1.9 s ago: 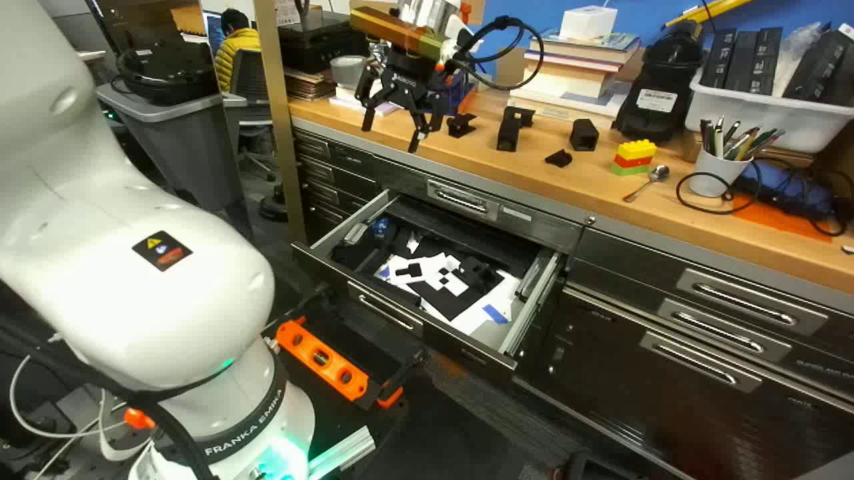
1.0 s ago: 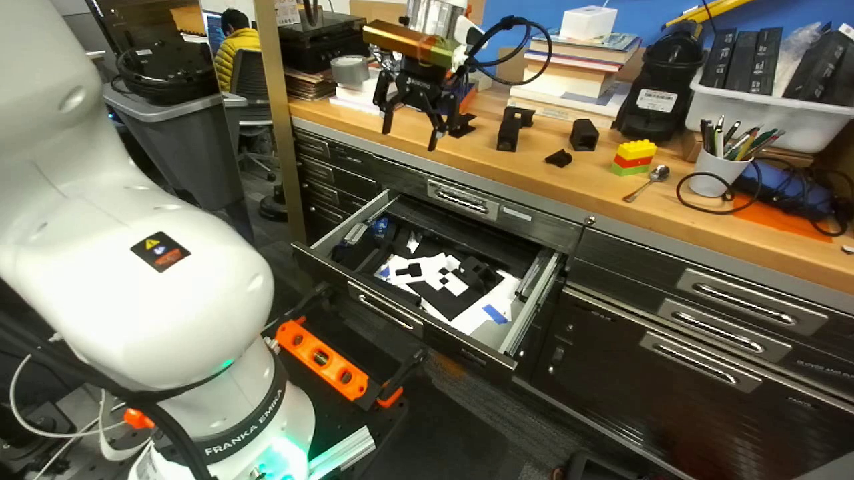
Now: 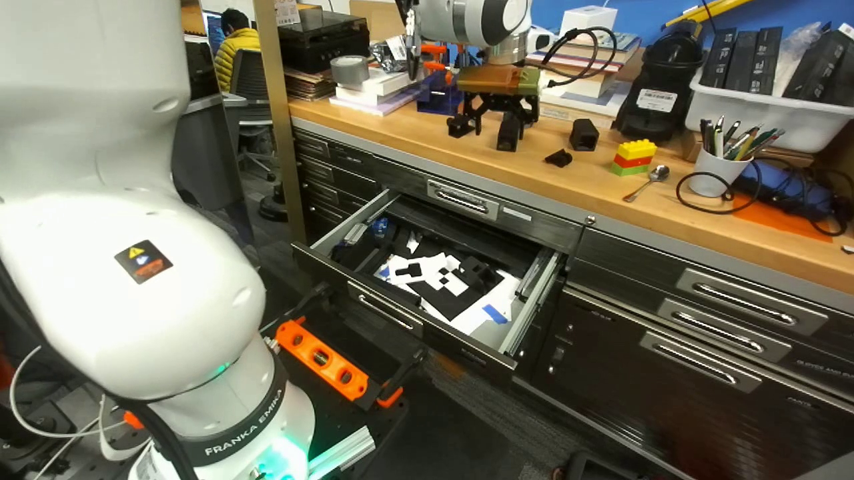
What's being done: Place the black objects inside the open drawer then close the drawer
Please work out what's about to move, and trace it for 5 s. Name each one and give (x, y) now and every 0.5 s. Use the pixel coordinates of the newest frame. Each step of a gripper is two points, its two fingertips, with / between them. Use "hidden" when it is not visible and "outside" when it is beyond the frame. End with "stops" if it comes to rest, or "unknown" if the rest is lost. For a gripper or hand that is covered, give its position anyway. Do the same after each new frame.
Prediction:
long black plastic block: (508, 135) (508, 135) (510, 135) (512, 135) (514, 136) (515, 142) (504, 179) (491, 222) (477, 265) (479, 287) (482, 307)
gripper: (521, 137)/(481, 134) (534, 129)/(496, 128) (539, 136)/(501, 134) (531, 143)/(501, 140) (523, 146)/(504, 143) (525, 153)/(505, 149) (514, 177)/(494, 169) (504, 220)/(484, 211) (492, 260)/(474, 247) (483, 286)/(466, 271) (489, 310)/(471, 296)

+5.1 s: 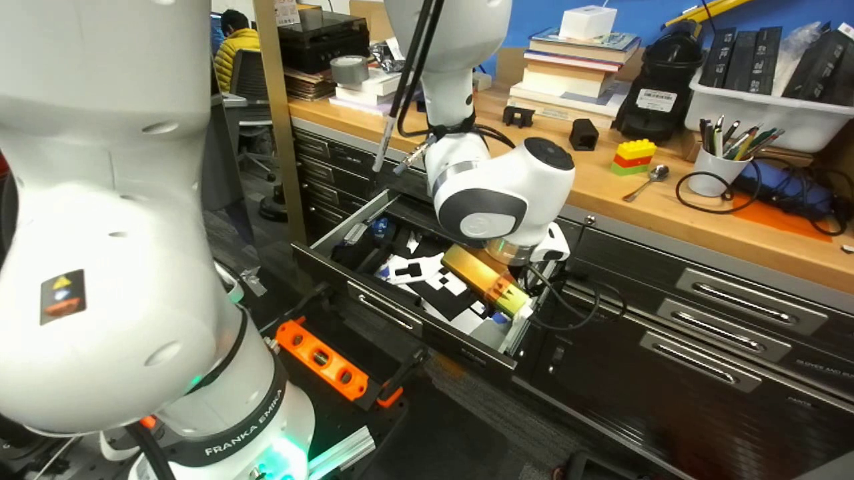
gripper: (491, 313)/(472, 298) (490, 321)/(471, 308) (494, 323)/(467, 305) (505, 310)/(468, 286) (513, 242)/(476, 222) (536, 172)/(496, 159) (563, 155)/(523, 144) (577, 159)/(539, 148) (580, 162)/(542, 152) stops

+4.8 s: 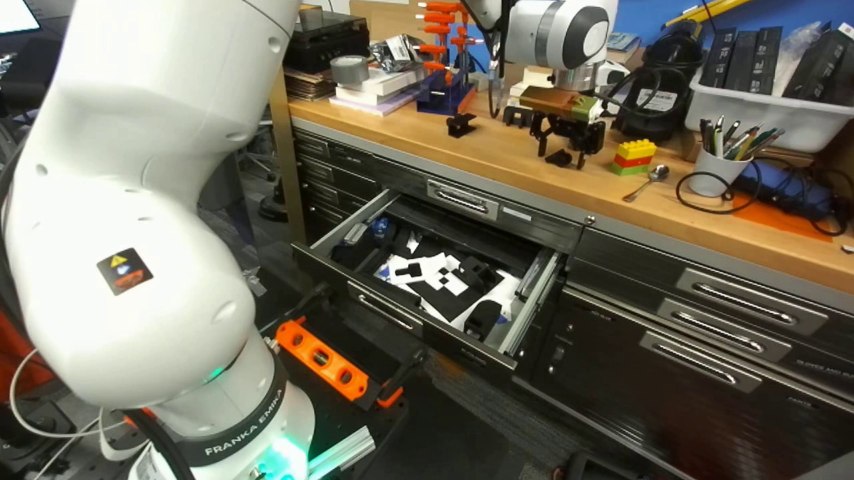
small flat black plastic piece: (559, 159) (559, 159) (559, 159) (559, 159) (559, 161) (559, 163) (543, 177) (517, 199) (487, 229) (480, 249) (482, 266)
gripper: (581, 167)/(544, 156) (581, 165)/(545, 154) (581, 164)/(545, 153) (578, 168)/(546, 157) (572, 165)/(551, 159) (571, 168)/(550, 161) (562, 184)/(541, 175) (529, 205)/(509, 193) (491, 240)/(473, 227) (486, 254)/(470, 241) (491, 269)/(476, 254)

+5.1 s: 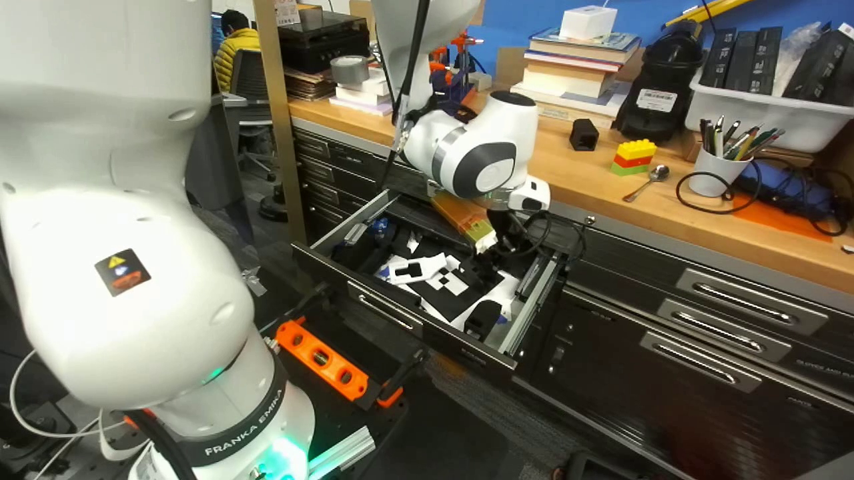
small flat black plastic piece: (483, 271) (490, 279) (496, 285) (502, 294) stops
gripper: (492, 273)/(477, 259) (496, 286)/(482, 271) (503, 290)/(490, 275) (510, 295)/(497, 279) (517, 297)/(495, 270) (519, 272)/(495, 247) (521, 209)/(492, 189) (533, 148)/(497, 135) (553, 132)/(513, 127) (578, 120)/(538, 122) (595, 122)/(555, 127)

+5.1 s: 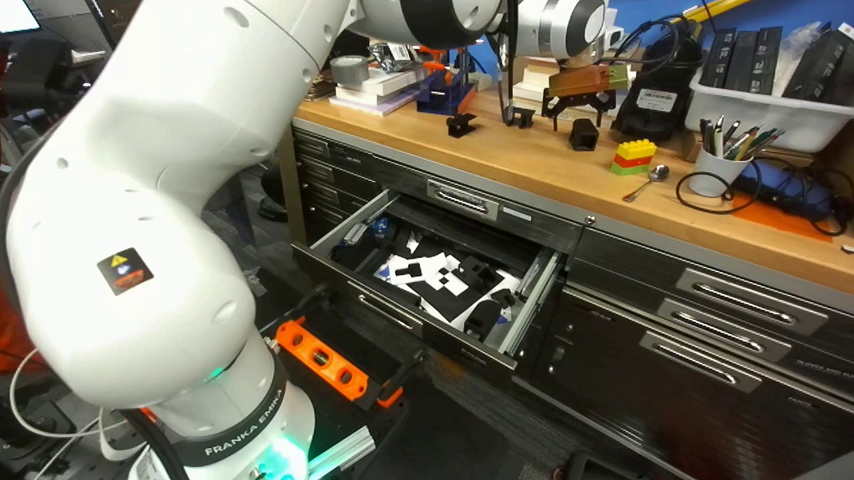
chunky hollow black block: (583, 135) (585, 136) (588, 137) (590, 137) (592, 137) (591, 137) (585, 138) (568, 135) (539, 133) (528, 142) (521, 154)
gripper: (598, 124)/(559, 129) (613, 134)/(573, 139) (621, 144)/(579, 148) (618, 149)/(578, 149) (615, 149)/(575, 149) (602, 151)/(574, 149) (597, 153)/(575, 150) (577, 151)/(557, 147) (543, 146)/(524, 139) (534, 158)/(515, 150) (532, 167)/(514, 159)

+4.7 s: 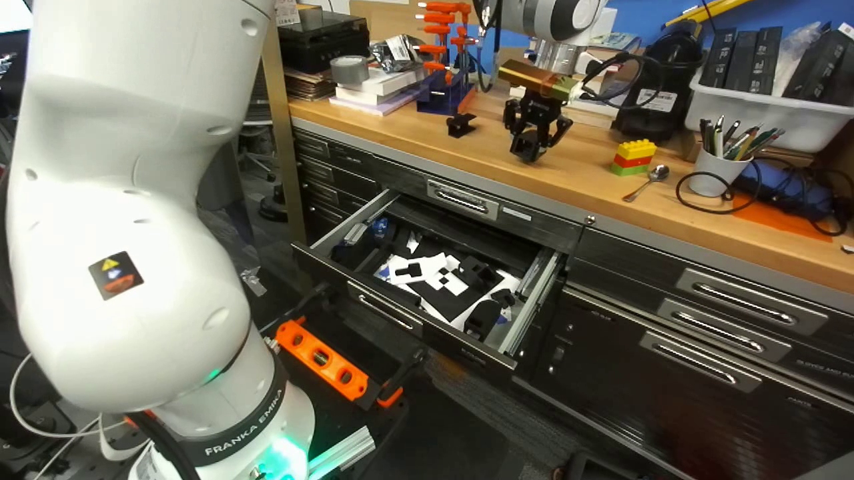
chunky hollow black block: (527, 147) (514, 162) (470, 201) (411, 250) (408, 250) (422, 255) (441, 266) (449, 273) (452, 278) stops
gripper: (535, 161)/(516, 153) (523, 178)/(506, 169) (473, 214)/(461, 203) (407, 267)/(401, 253) (409, 258)/(405, 244) (427, 267)/(425, 252) (436, 276)/(437, 262) (443, 286)/(446, 271) (443, 288)/(447, 272) (455, 289)/(460, 262) (476, 262)/(475, 237)

